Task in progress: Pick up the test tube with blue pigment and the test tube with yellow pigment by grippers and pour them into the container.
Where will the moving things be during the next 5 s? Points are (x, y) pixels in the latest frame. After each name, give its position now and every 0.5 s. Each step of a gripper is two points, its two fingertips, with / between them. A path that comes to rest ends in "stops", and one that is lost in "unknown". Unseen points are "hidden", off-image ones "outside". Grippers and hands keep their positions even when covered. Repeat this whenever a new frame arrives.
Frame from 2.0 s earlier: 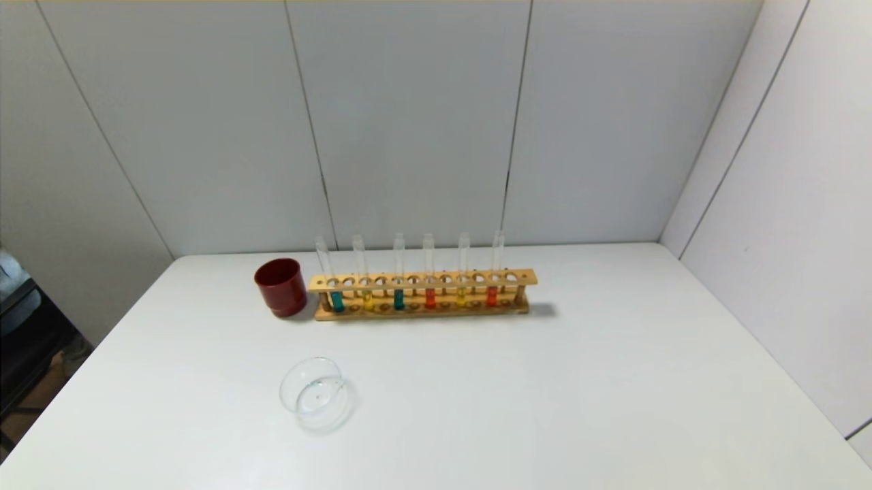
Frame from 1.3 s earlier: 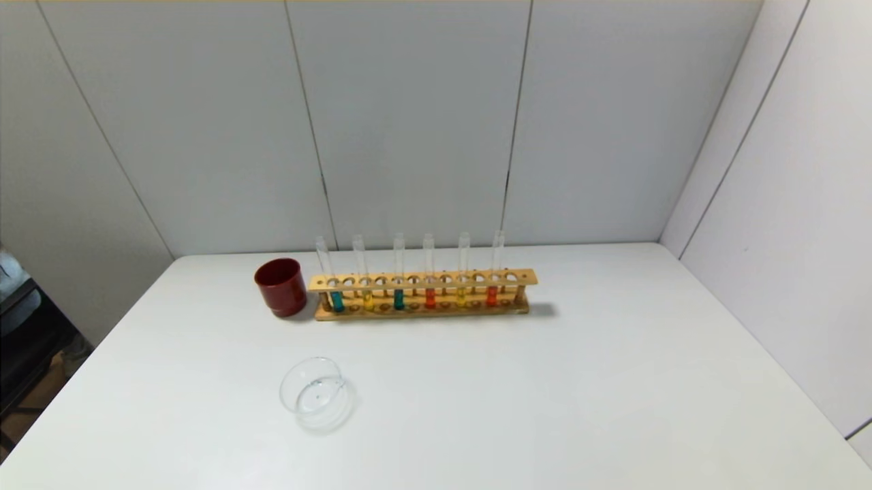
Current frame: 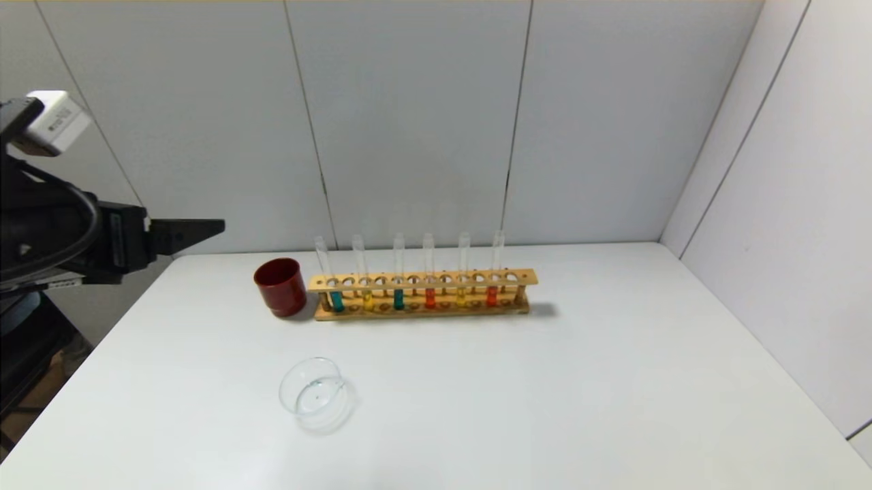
test tube with blue pigment: (330, 274) (330, 274) (330, 274) (330, 274) (330, 274) (330, 274) (330, 273) (330, 270) (315, 216) (282, 224) (244, 259)
robot's left gripper: (133, 207)/(208, 216) (210, 222)/(271, 229) (252, 239)/(305, 245) (278, 245)/(326, 250) (292, 251)/(339, 255) (305, 256)/(342, 260) (328, 256)/(335, 257) (328, 253)/(335, 254) (312, 190)/(320, 191) (270, 159)/(280, 160) (212, 207)/(222, 211)

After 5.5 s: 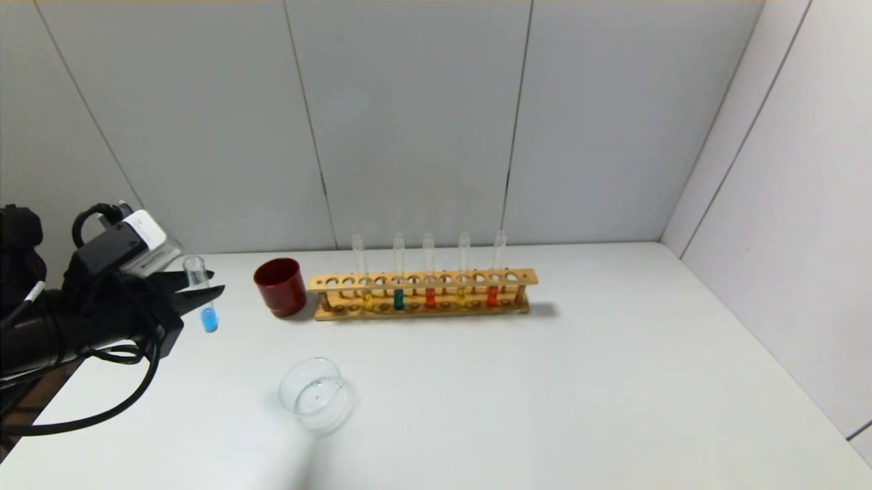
test tube with blue pigment: (203, 295) (201, 304) (199, 312) (206, 334) (236, 344) (252, 340) (266, 332) (277, 326) (279, 321) (285, 315) (292, 310)
robot's left gripper: (208, 276)/(216, 285) (202, 296)/(206, 307) (211, 308)/(212, 320) (224, 327)/(222, 338) (247, 335)/(244, 346) (256, 321)/(251, 331) (279, 323)/(274, 332) (285, 317)/(280, 326) (292, 318)/(286, 326) (297, 321)/(291, 329) (303, 317)/(297, 324)

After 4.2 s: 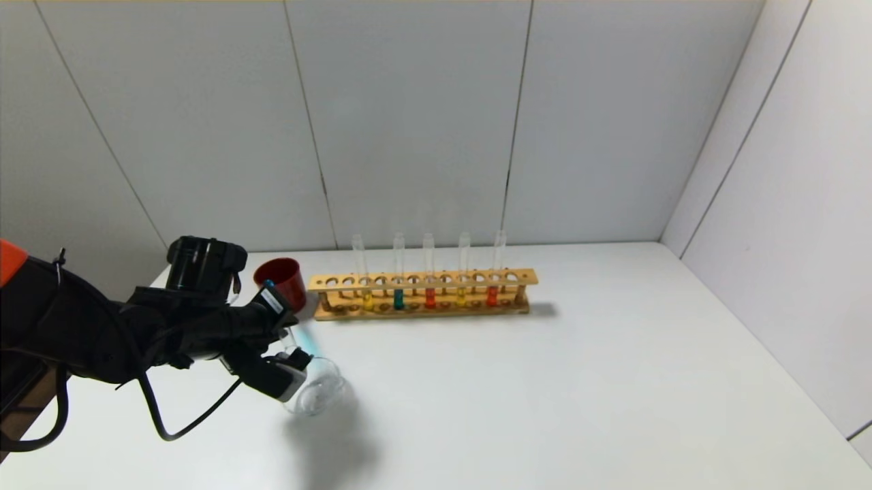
test tube with blue pigment: (281, 318) (288, 313) (294, 307) (299, 304) (300, 304) (300, 304) (302, 306) (302, 303) (303, 299) stops
robot's left gripper: (293, 320)/(287, 328) (301, 318)/(294, 325) (304, 317)/(298, 323) (310, 309)/(303, 315) (311, 309)/(303, 314) (310, 309)/(303, 314) (312, 312)/(305, 316) (310, 311)/(302, 315) (316, 307)/(308, 310) stops

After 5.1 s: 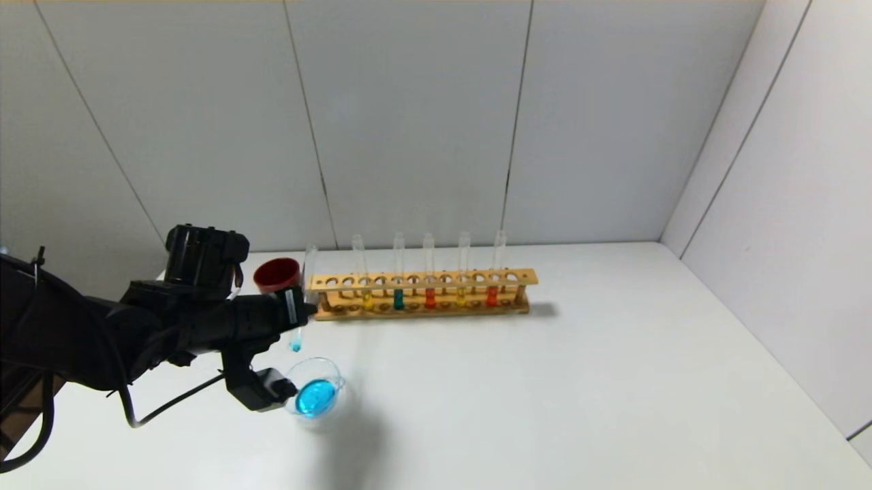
test tube with blue pigment: (304, 298) (291, 283) (269, 247) (256, 194) (254, 208) (265, 233) (275, 253) (278, 257) (282, 262) (288, 265) (292, 267)
robot's left gripper: (312, 307)/(303, 311) (301, 280)/(296, 288) (245, 241)/(249, 252) (250, 178)/(261, 182) (245, 188)/(256, 189) (266, 216)/(276, 216) (276, 229)/(285, 229) (280, 236)/(288, 236) (279, 236)/(288, 236) (267, 232)/(303, 235) (245, 212)/(300, 216)

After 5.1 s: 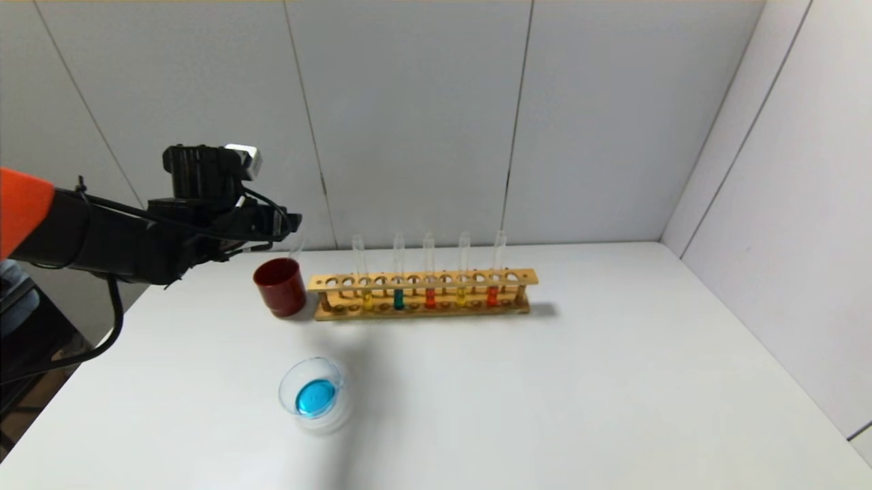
test tube with yellow pigment: (362, 274) (362, 274) (362, 274) (362, 274) (362, 274) (362, 274) (362, 271) (362, 265) (348, 239) (320, 201) (273, 229)
robot's left gripper: (238, 206)/(296, 210) (244, 223)/(309, 232) (293, 255)/(357, 256) (319, 256)/(377, 256) (327, 249)/(381, 249) (333, 255)/(383, 256) (357, 261)/(374, 262) (362, 260)/(370, 260) (354, 222)/(362, 223) (320, 188)/(330, 190) (266, 212)/(275, 217)

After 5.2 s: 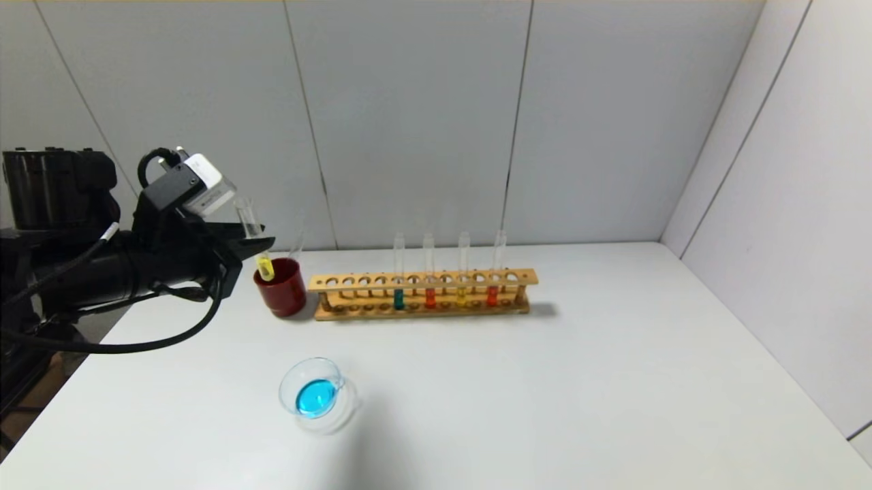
test tube with yellow pigment: (255, 241) (246, 261) (240, 282) (252, 293) (266, 301) (280, 306) (292, 304) (299, 300) (304, 299) (310, 299) (312, 294)
robot's left gripper: (260, 226)/(267, 233) (238, 274)/(241, 284) (246, 277)/(245, 288) (260, 288)/(258, 298) (282, 300)/(278, 309) (289, 300)/(284, 308) (301, 304)/(296, 310) (308, 295)/(302, 301) (315, 292)/(309, 297) stops

